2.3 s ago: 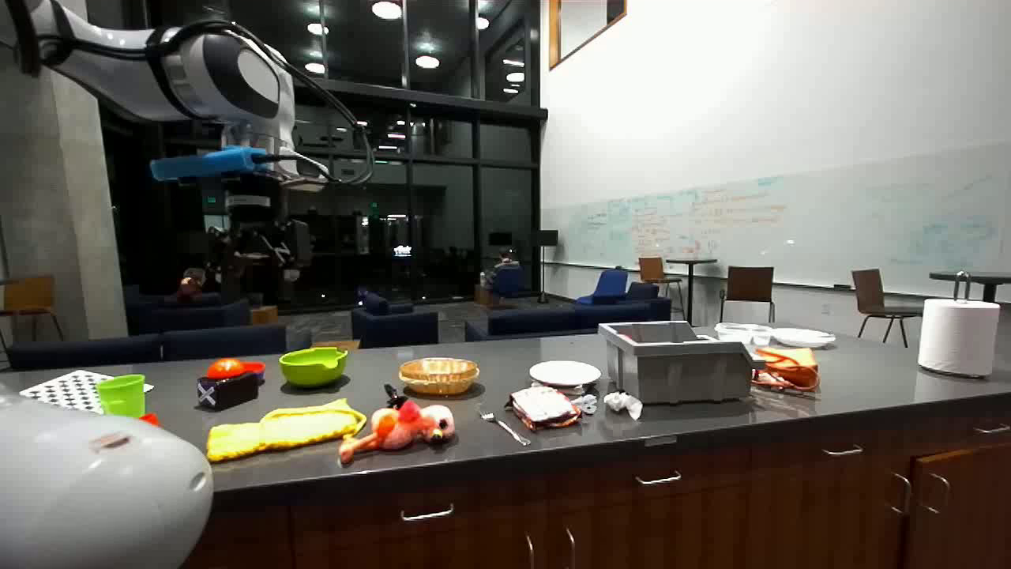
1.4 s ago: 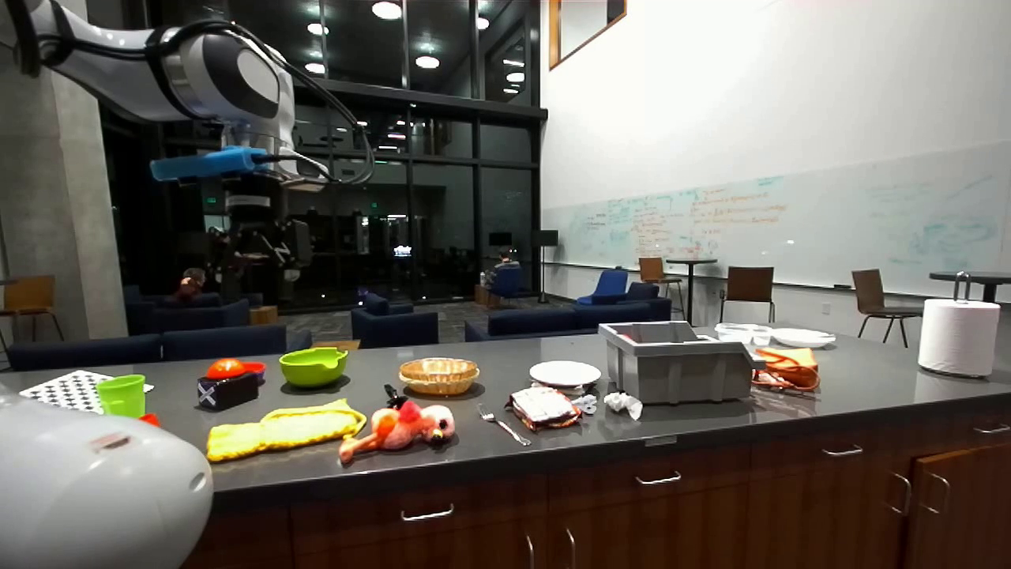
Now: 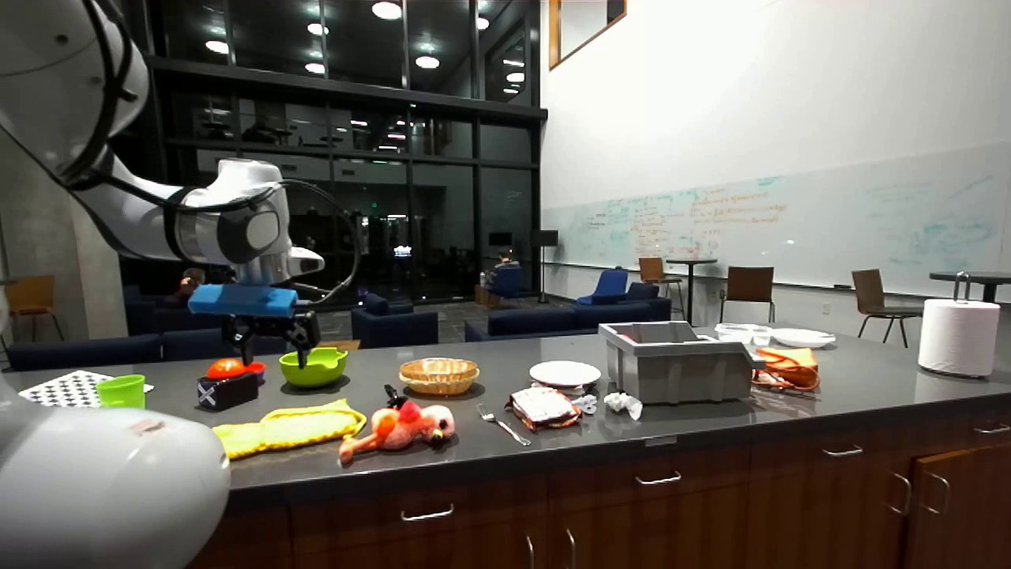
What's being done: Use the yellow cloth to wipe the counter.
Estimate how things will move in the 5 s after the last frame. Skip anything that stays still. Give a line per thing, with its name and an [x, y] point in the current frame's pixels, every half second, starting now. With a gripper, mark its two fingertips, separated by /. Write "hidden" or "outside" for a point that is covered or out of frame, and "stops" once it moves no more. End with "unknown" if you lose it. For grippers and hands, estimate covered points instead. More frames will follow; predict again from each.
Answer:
gripper: [303, 366]/[252, 364] [296, 373]/[248, 373] [282, 387]/[234, 390] [278, 391]/[229, 395] [286, 387]/[238, 392] [293, 400]/[248, 403] [291, 411]/[246, 415] [298, 415]/[255, 421] [307, 424]/[265, 431] [308, 428]/[269, 434] [302, 427]/[286, 429]

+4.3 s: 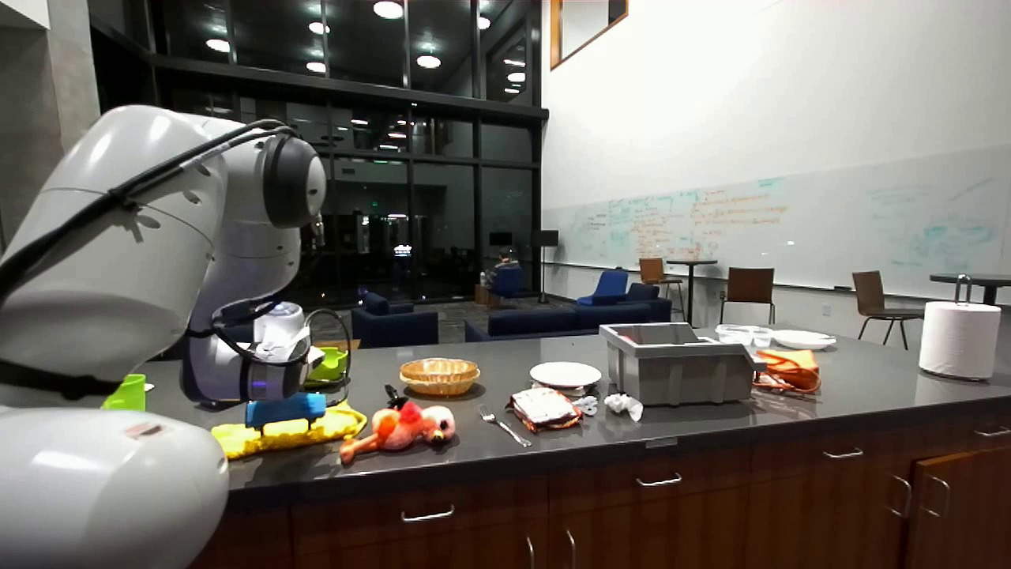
yellow cloth: [286, 430] [289, 429] [291, 429] [280, 435] [270, 442] [267, 454] [275, 458] [289, 446] [292, 427] [292, 420] [294, 429]
gripper: [309, 427]/[266, 434] [304, 427]/[281, 431] [295, 428]/[290, 429] [282, 433]/[278, 434] [266, 445]/[261, 445] [269, 460]/[265, 460] [278, 461]/[274, 461] [291, 447]/[287, 446] [295, 425]/[291, 425] [296, 419]/[292, 419] [301, 429]/[297, 429]

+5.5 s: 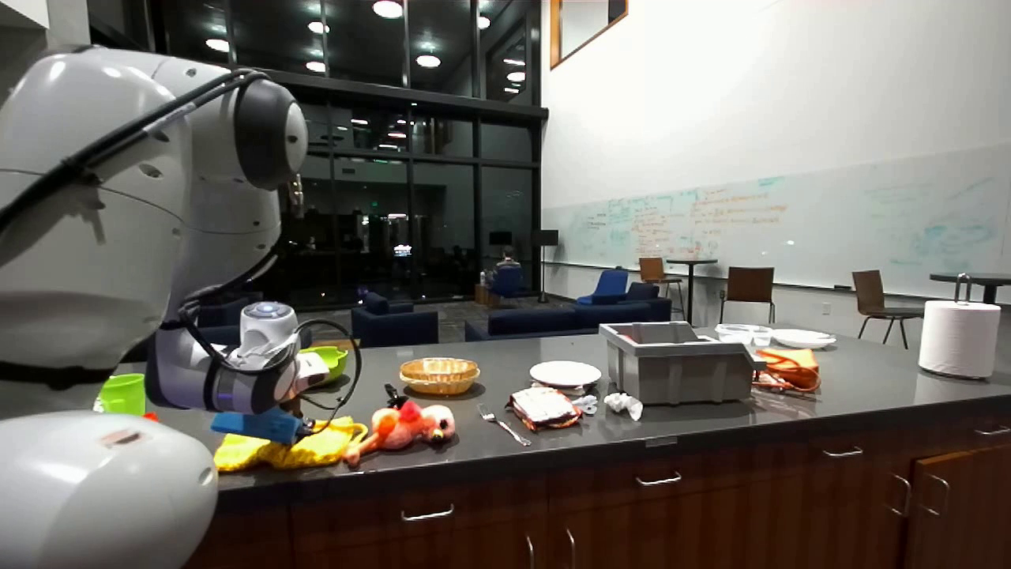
yellow cloth: [288, 447] [286, 453] [305, 448] [329, 439] [325, 435] [299, 436] [273, 436] stops
gripper: [287, 450]/[283, 449] [281, 457]/[276, 456] [309, 449]/[305, 449] [346, 439]/[342, 438] [333, 434]/[329, 433] [281, 437]/[277, 436] [272, 437]/[267, 436] [272, 432]/[264, 431] stops

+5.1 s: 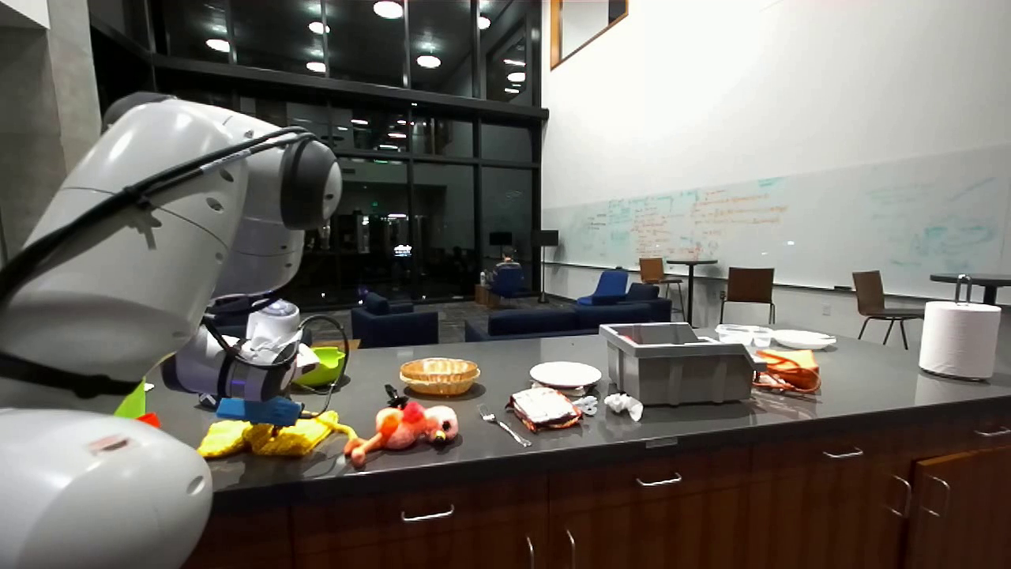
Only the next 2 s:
gripper: [276, 432]/[260, 431] [283, 433]/[256, 430] [295, 417]/[253, 416] [298, 387]/[256, 391] [309, 358]/[268, 369]

